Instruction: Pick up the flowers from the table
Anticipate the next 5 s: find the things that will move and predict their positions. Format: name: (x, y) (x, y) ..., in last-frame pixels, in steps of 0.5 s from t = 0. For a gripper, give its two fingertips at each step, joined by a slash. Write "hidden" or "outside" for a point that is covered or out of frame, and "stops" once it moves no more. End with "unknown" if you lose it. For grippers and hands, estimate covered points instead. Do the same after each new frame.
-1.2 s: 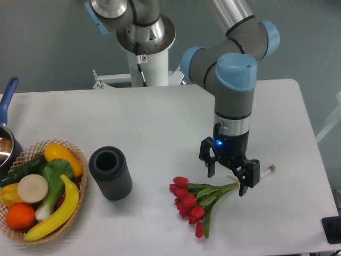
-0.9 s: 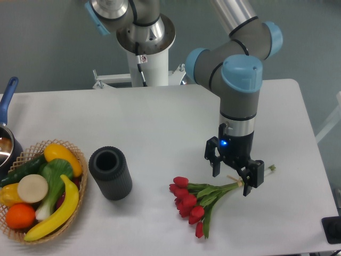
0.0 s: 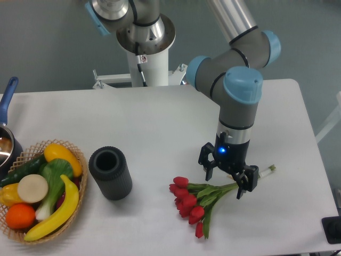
gripper: (238, 195)/(209, 179) (241, 196)/(215, 177) (229, 199)/(206, 179) (231, 195)/(209, 175) (232, 195)/(211, 176) (235, 198)/(214, 179) (233, 199)/(213, 180) (229, 198)/(214, 183) (228, 197)/(215, 185) (225, 195)/(217, 187) (224, 194)/(218, 188)

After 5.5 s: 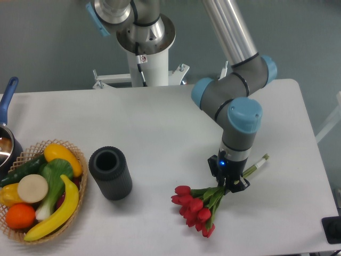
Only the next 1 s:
red tulip bouquet: (209, 199) (191, 190) (173, 181)
gripper: (227, 193)/(220, 187) (221, 193)/(213, 187) (194, 179)/(185, 173)

